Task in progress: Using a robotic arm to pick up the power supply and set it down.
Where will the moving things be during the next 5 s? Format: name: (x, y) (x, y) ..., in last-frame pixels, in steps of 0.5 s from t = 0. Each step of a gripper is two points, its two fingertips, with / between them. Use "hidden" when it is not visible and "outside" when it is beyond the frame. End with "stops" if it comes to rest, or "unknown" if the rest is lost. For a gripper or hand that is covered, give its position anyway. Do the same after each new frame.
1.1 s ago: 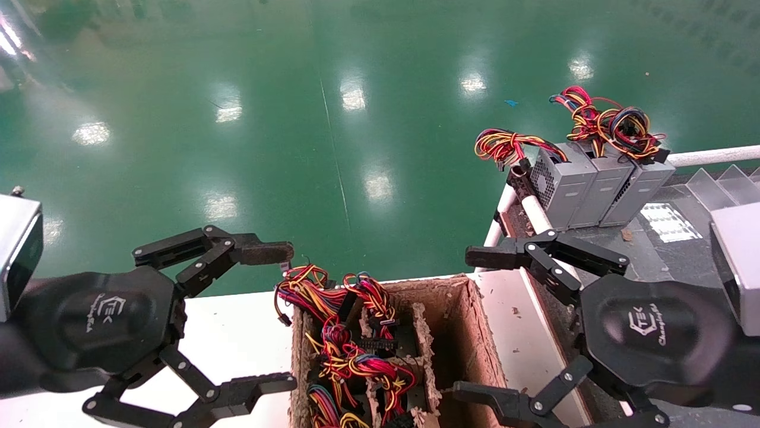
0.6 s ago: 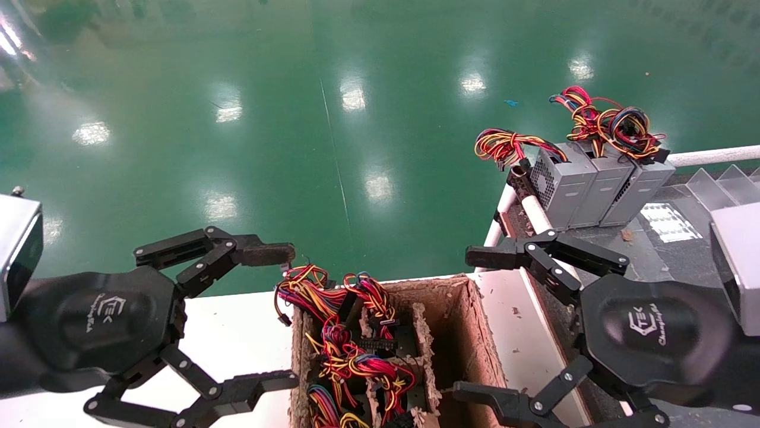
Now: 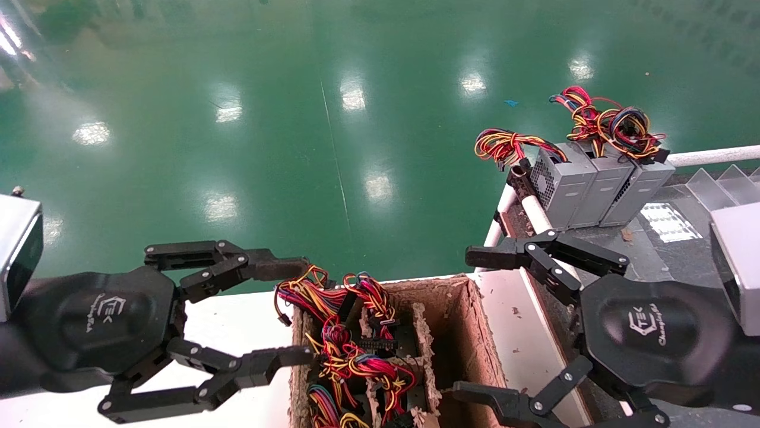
robot's left gripper: (305, 367)/(301, 263) (316, 334)/(313, 287) (318, 316)/(317, 304) (318, 316)/(317, 303) (315, 336)/(312, 285) (304, 368)/(300, 262) (295, 384)/(292, 253) stops
robot's right gripper: (481, 393)/(484, 288) (481, 393)/(484, 288) (481, 393)/(484, 288) (473, 411)/(474, 306) outside/(438, 404) outside outside outside outside outside outside

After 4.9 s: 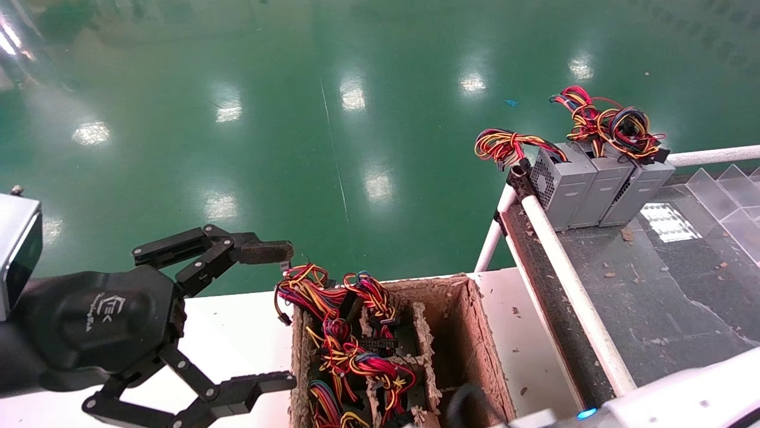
grey power supply with coloured cables: hidden (359, 421) (455, 355) (605, 267) (680, 265) (640, 246) (615, 225) (600, 207) (589, 204) (581, 212) (577, 213)
robot's right gripper: outside outside (477, 331)/(477, 316) (658, 180)/(661, 170) (740, 185)/(744, 178) (677, 186)/(680, 179) (623, 139)/(626, 133) (607, 119)/(610, 114) (601, 120)/(606, 113) (596, 118)/(608, 98) (568, 142)/(592, 102)

